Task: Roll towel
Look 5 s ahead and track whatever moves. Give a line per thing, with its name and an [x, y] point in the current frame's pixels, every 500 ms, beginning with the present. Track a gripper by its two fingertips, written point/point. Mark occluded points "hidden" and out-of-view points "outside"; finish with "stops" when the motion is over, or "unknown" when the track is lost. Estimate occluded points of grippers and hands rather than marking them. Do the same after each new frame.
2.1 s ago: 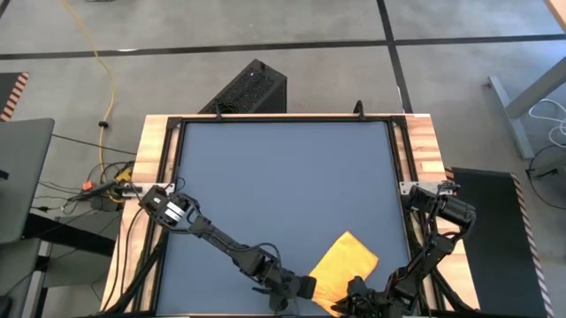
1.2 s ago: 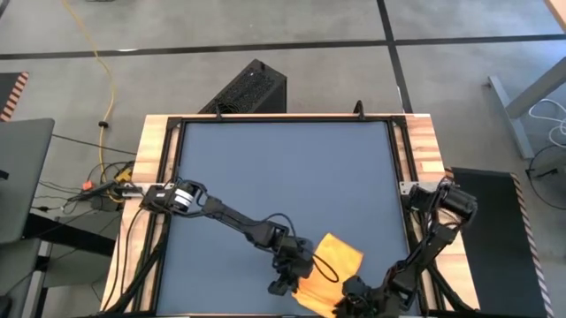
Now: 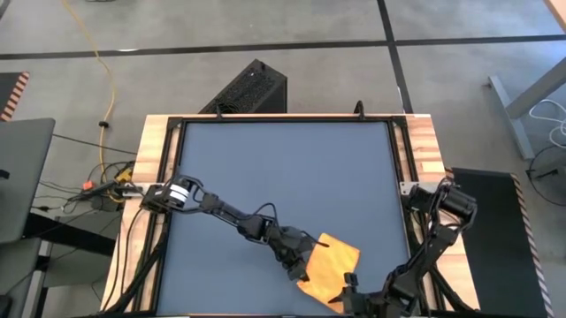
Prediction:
orange towel: [330, 271] [328, 271] [328, 272] [328, 273] [329, 273] [330, 274] [329, 274] [329, 274] [328, 274] [320, 258] [312, 247]
robot's left gripper: [301, 284]/[301, 284] [297, 287]/[297, 287] [291, 279]/[291, 282] [306, 274]/[305, 277] [306, 287]/[300, 286] [309, 291]/[305, 287] [315, 296]/[312, 294] [308, 292]/[308, 292] [311, 279]/[311, 279] [310, 279]/[310, 279] [296, 267]/[296, 267]
robot's right gripper: outside/[329, 304] [330, 305]/[331, 298] [335, 307]/[335, 306] [335, 308]/[335, 307] [334, 308]/[334, 308] [328, 304]/[328, 303] [327, 308]/[328, 307] [341, 316]/[341, 314] [350, 276]/[351, 272] [333, 242]/[334, 239] [319, 233]/[320, 230]

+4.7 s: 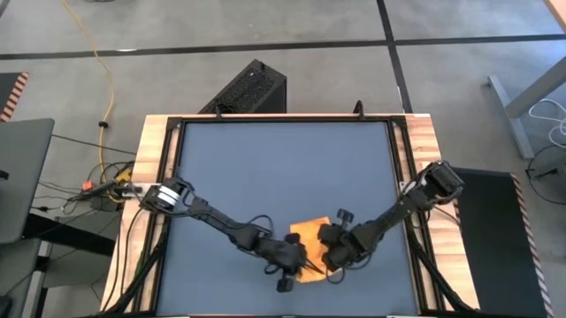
orange towel: [314, 250] [310, 245] [310, 244] [307, 245] [303, 246] [301, 243] [300, 242] [302, 241] [302, 248] [299, 249] [303, 253]
robot's left gripper: [307, 272]/[307, 272] [297, 265]/[297, 265] [296, 265]/[296, 265] [295, 267]/[295, 267] [282, 263]/[283, 270] [295, 261]/[295, 271] [297, 262]/[301, 271] [297, 264]/[297, 265] [302, 274]/[302, 274] [294, 271]/[294, 271] [291, 270]/[291, 270]
robot's right gripper: [325, 234]/[326, 231] [320, 234]/[320, 228] [329, 269]/[328, 258] [319, 272]/[317, 262] [319, 268]/[318, 258] [314, 264]/[314, 255] [312, 264]/[312, 255] [325, 264]/[322, 255] [328, 274]/[323, 265] [321, 267]/[317, 260] [317, 263]/[315, 259]

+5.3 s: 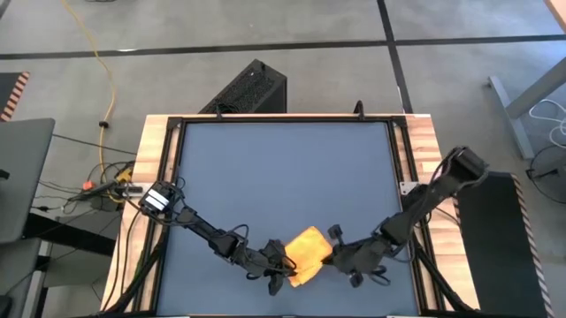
orange towel: [306, 256] [308, 258] [309, 258] [309, 258] [309, 258] [310, 259] [310, 256] [312, 256] [309, 246] [305, 236] [306, 237]
robot's left gripper: [291, 271]/[291, 271] [291, 271]/[291, 271] [293, 267]/[293, 272] [286, 263]/[289, 274] [287, 265]/[291, 274] [291, 272]/[294, 279] [298, 274]/[298, 274] [299, 268]/[299, 268] [299, 268]/[299, 268] [303, 264]/[303, 264] [297, 261]/[297, 261]
robot's right gripper: [320, 261]/[320, 260] [328, 266]/[320, 251] [329, 270]/[322, 255] [332, 275]/[325, 260] [332, 275]/[326, 260] [332, 275]/[326, 259] [328, 265]/[323, 249] [314, 241]/[314, 229] [311, 237]/[311, 233] [305, 212]/[306, 210] [306, 217]/[307, 214]

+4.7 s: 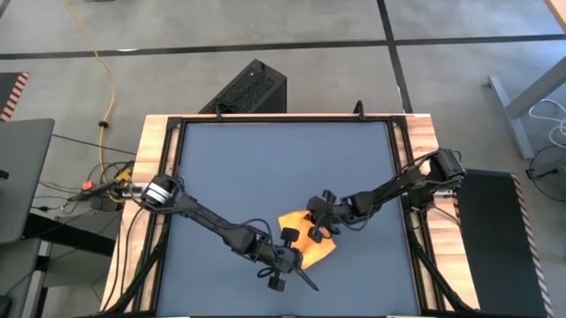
orange towel: [306, 238] [306, 236] [306, 235] [307, 235] [307, 235] [309, 239] [322, 260] [323, 269] [322, 274] [320, 280] [320, 281]
robot's left gripper: [301, 263]/[301, 263] [297, 261]/[297, 261] [298, 261]/[298, 261] [303, 261]/[303, 261] [303, 259]/[303, 259] [305, 257]/[305, 257] [311, 284]/[311, 284] [315, 308]/[315, 308] [305, 313]/[305, 313] [300, 311]/[300, 311] [301, 308]/[301, 308]
robot's right gripper: [305, 217]/[305, 216] [310, 226]/[311, 221] [327, 246]/[322, 235] [326, 249]/[319, 238] [323, 247]/[317, 237] [326, 247]/[325, 246] [347, 281]/[347, 279] [350, 298]/[349, 297] [349, 300]/[348, 296] [363, 307]/[351, 296] [350, 304]/[342, 298]

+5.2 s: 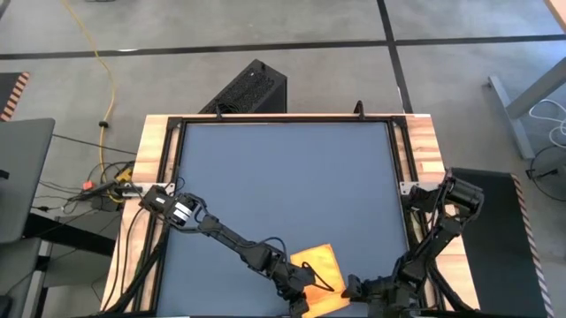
orange towel: [319, 281] [319, 282] [325, 275] [327, 269] [326, 266] [327, 266] [327, 265] [334, 267] [334, 269] [333, 271] [332, 274]
robot's left gripper: [301, 307]/[301, 307] [302, 303]/[303, 306] [304, 268]/[305, 274] [303, 291]/[302, 297] [306, 277]/[303, 280] [299, 282]/[295, 282] [305, 286]/[302, 285] [310, 291]/[310, 291] [312, 297]/[312, 297] stops
robot's right gripper: [349, 300]/[341, 297] [349, 304]/[343, 300] [345, 305]/[343, 303] [346, 294]/[346, 294] [341, 291]/[341, 291] [340, 290]/[340, 289] [340, 290]/[340, 289] [347, 295]/[346, 293] [358, 297]/[356, 290] [352, 263]/[352, 256] [339, 251]/[342, 238]

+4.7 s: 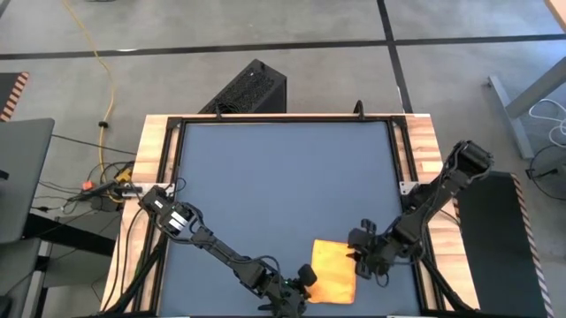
orange towel: [333, 272] [332, 276] [330, 276] [325, 267] [323, 272] [321, 275] [319, 277] [323, 283] [324, 279] [325, 275] [326, 272]
robot's left gripper: [310, 301]/[310, 301] [310, 301]/[310, 301] [310, 308]/[310, 308] [310, 306]/[310, 306] [310, 296]/[310, 296] [307, 291]/[307, 291] [308, 282]/[308, 282] [310, 276]/[310, 276] [312, 265]/[312, 265] [310, 264]/[310, 264] [312, 260]/[312, 260]
robot's right gripper: [346, 257]/[348, 249] [338, 261]/[338, 247] [334, 248]/[334, 247] [324, 236]/[324, 235] [322, 248]/[322, 247] [328, 265]/[327, 265] [330, 277]/[330, 277] [331, 284]/[330, 284] [329, 269]/[329, 268] [330, 266]/[330, 265] [335, 269]/[334, 262]

